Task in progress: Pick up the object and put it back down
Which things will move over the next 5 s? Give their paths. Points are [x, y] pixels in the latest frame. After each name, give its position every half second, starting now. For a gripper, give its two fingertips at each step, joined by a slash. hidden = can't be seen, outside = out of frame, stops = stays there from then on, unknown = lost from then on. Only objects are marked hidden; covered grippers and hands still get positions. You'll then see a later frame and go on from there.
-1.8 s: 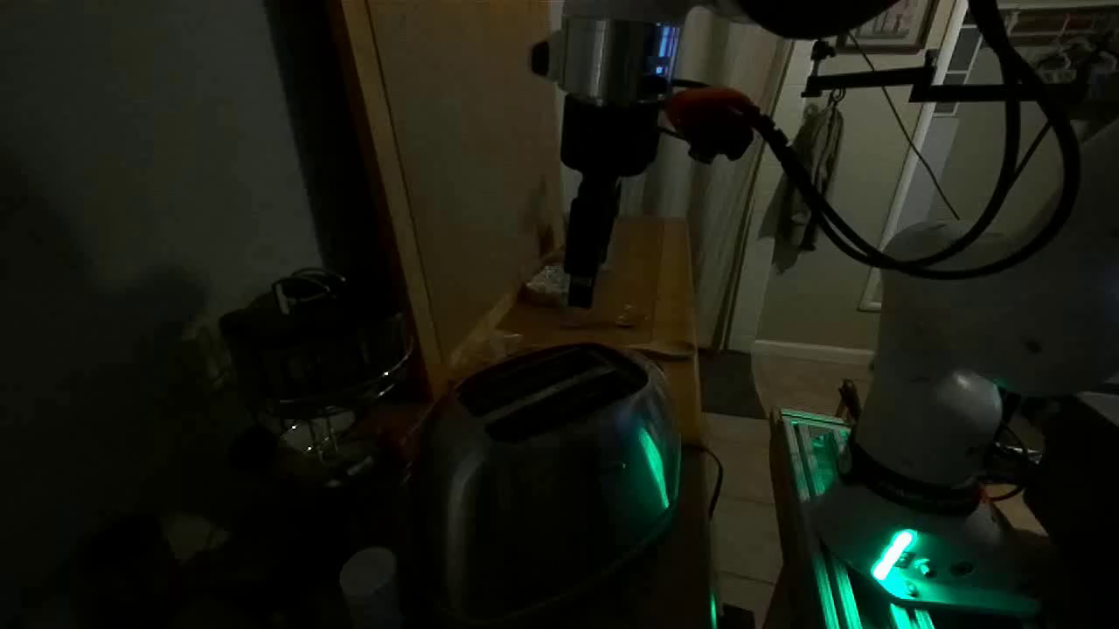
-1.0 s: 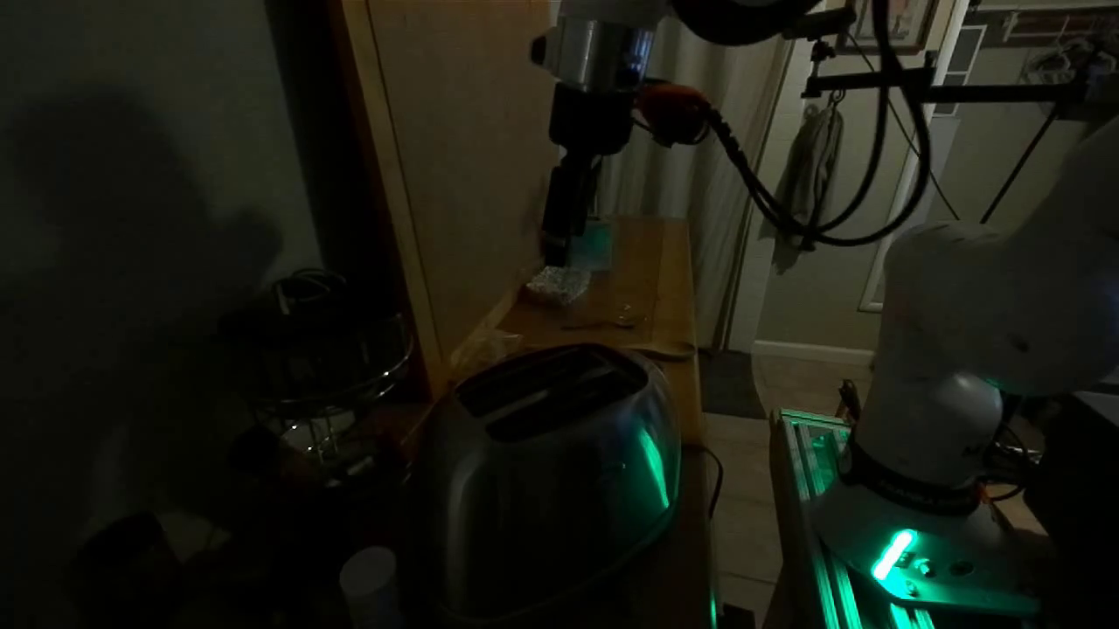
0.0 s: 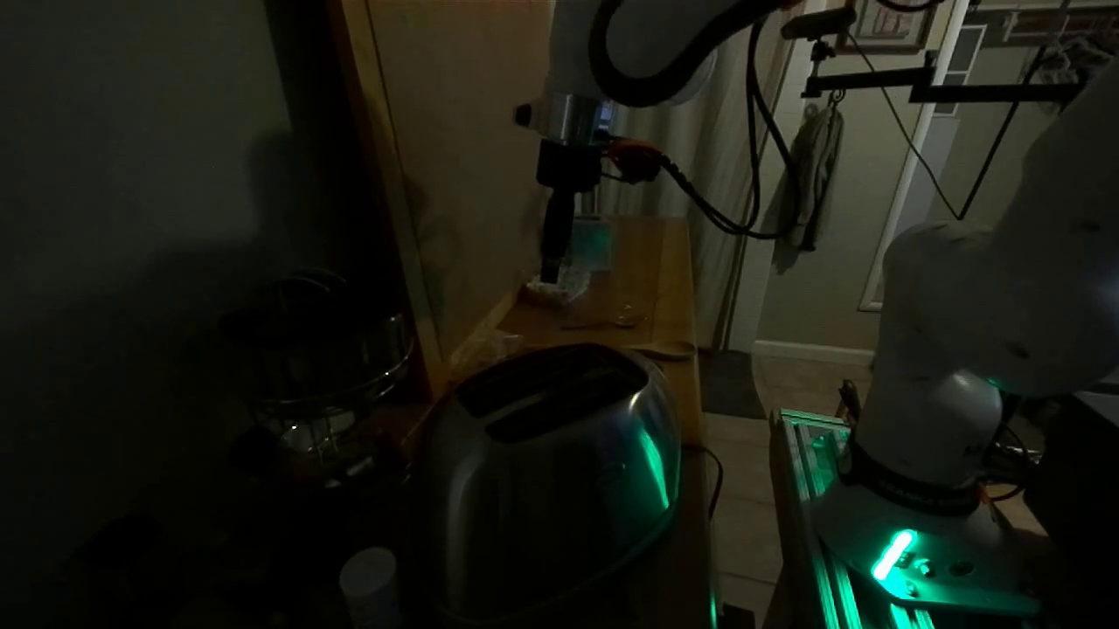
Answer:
gripper: [552, 257]/[548, 279] [545, 284]/[545, 305] [526, 297]/[529, 317] [525, 292]/[526, 313] [527, 301]/[521, 322] [519, 308]/[511, 327] [515, 322]/[509, 336] [510, 333]/[509, 336] [512, 324]/[512, 325] [538, 306]/[538, 308] [536, 303]/[535, 305]

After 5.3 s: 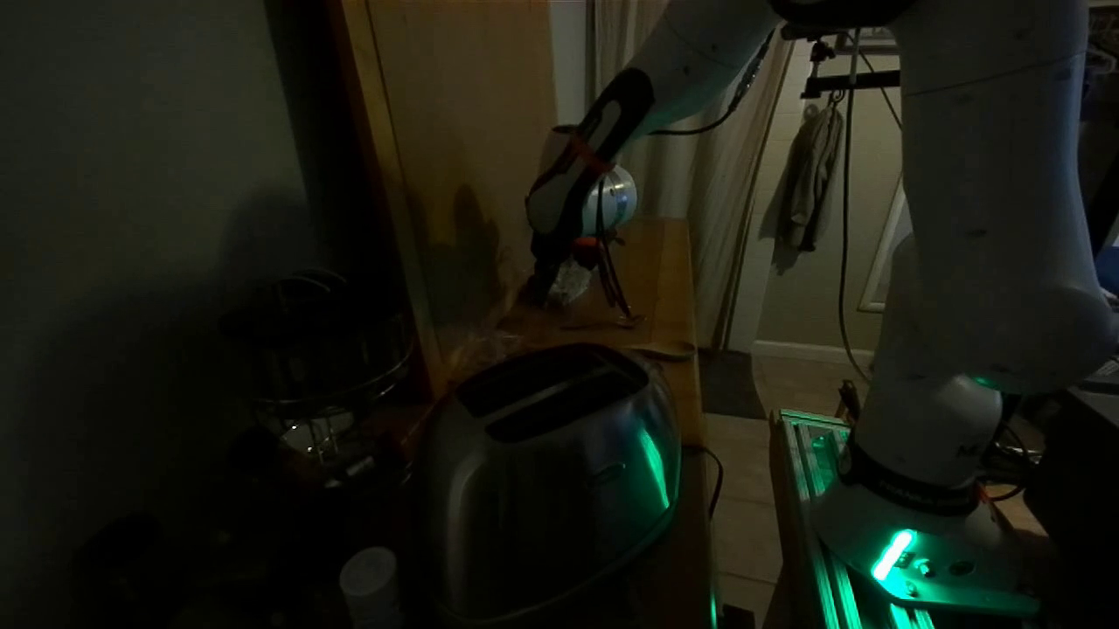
gripper: [541, 301]/[540, 303] [568, 289]/[566, 291] [593, 291]/[591, 292] [609, 298]/[608, 299] [627, 303]/[626, 305] [633, 309]/[632, 311] [633, 314]/[632, 316] [634, 311]/[631, 319] [633, 310]/[631, 316] [633, 310]/[631, 315] [630, 299]/[623, 316]

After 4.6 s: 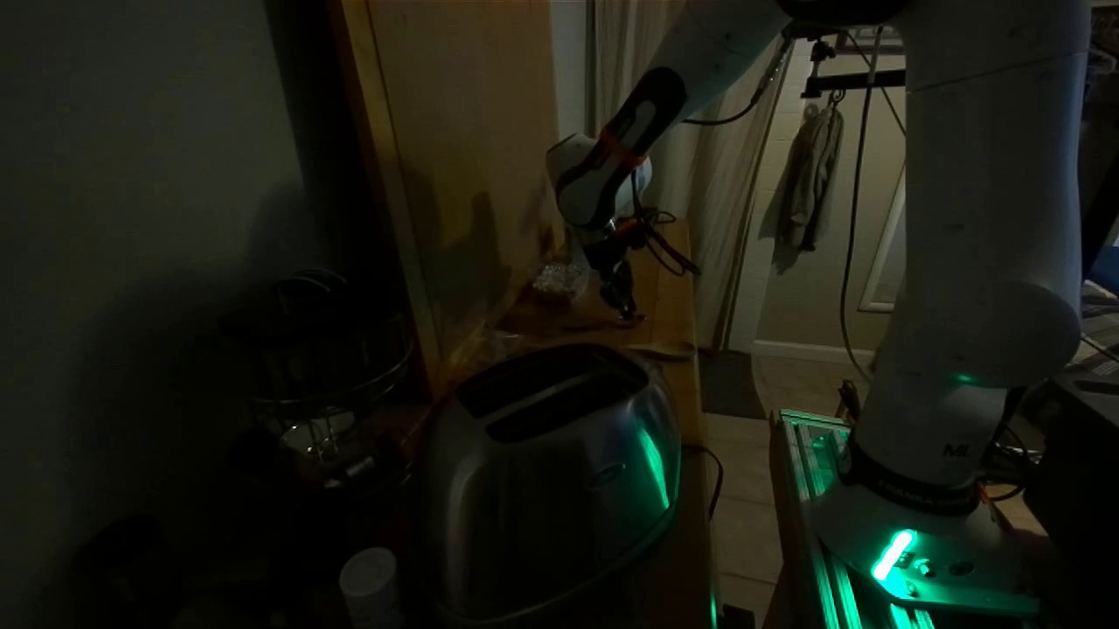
metal spoon: [601, 325] [601, 325] [601, 325] [601, 325] [601, 325] [602, 324] [603, 321] [593, 325] [588, 322] [584, 319] [579, 316]
gripper: [633, 309]/[630, 316] [627, 297]/[619, 316] [602, 301]/[592, 320] [592, 302]/[585, 319] [595, 311]/[593, 325] [595, 317]/[594, 326] [594, 320]/[594, 322] [587, 322]/[587, 323] [570, 315]/[570, 316] [569, 314]/[570, 316] [559, 319]/[560, 320]

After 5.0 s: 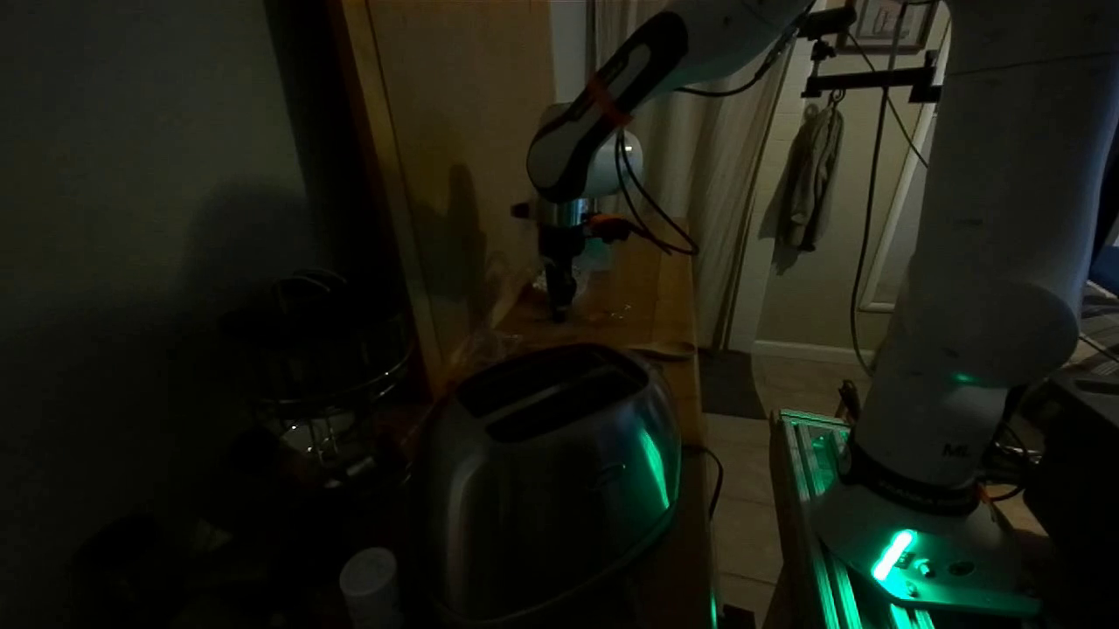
metal spoon: [579, 316] [557, 320] [540, 339] [523, 349] [506, 352] [494, 352] [488, 346] [480, 335] [470, 334] [473, 328] [493, 312]
gripper: [559, 319]/[560, 320] [541, 323]/[544, 325] [526, 342]/[529, 343] [515, 352]/[519, 353] [504, 353]/[508, 355] [488, 353]/[492, 354] [479, 342]/[483, 344] [478, 336]/[481, 337] [471, 337]/[474, 338] [473, 331]/[476, 333] [474, 309]/[477, 311]

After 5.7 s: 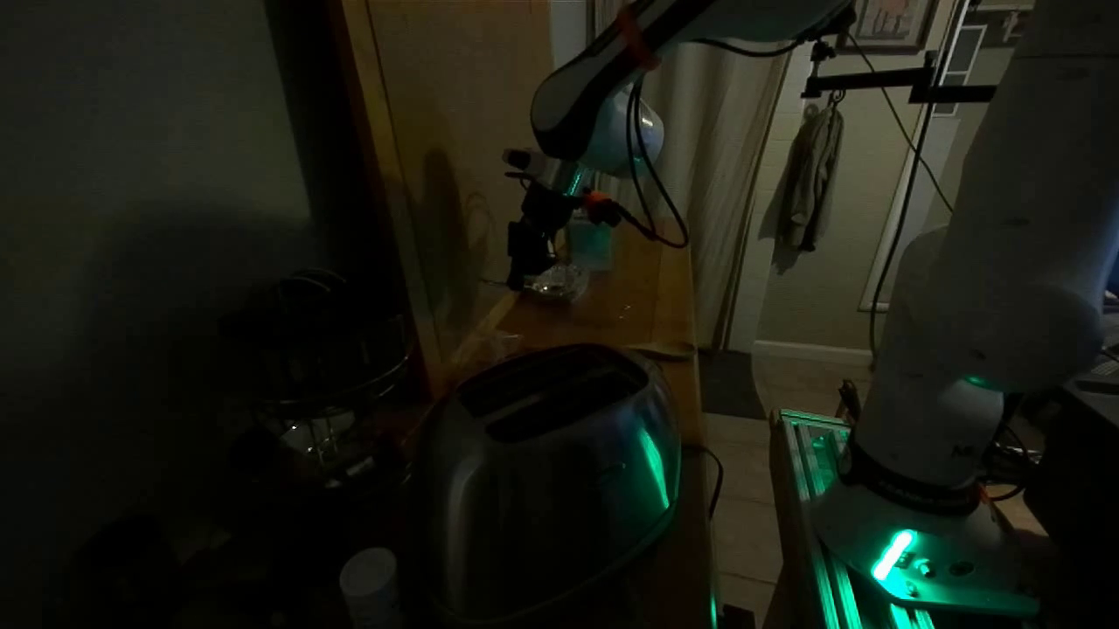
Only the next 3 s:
metal spoon: [525, 288] [565, 301] [591, 313] [593, 321] stops
gripper: [514, 286]/[516, 288] [566, 302]/[568, 304] [576, 316]/[578, 318] [582, 325]/[583, 327] [583, 329]/[585, 330] [574, 320]/[580, 330] [553, 286]/[568, 307]

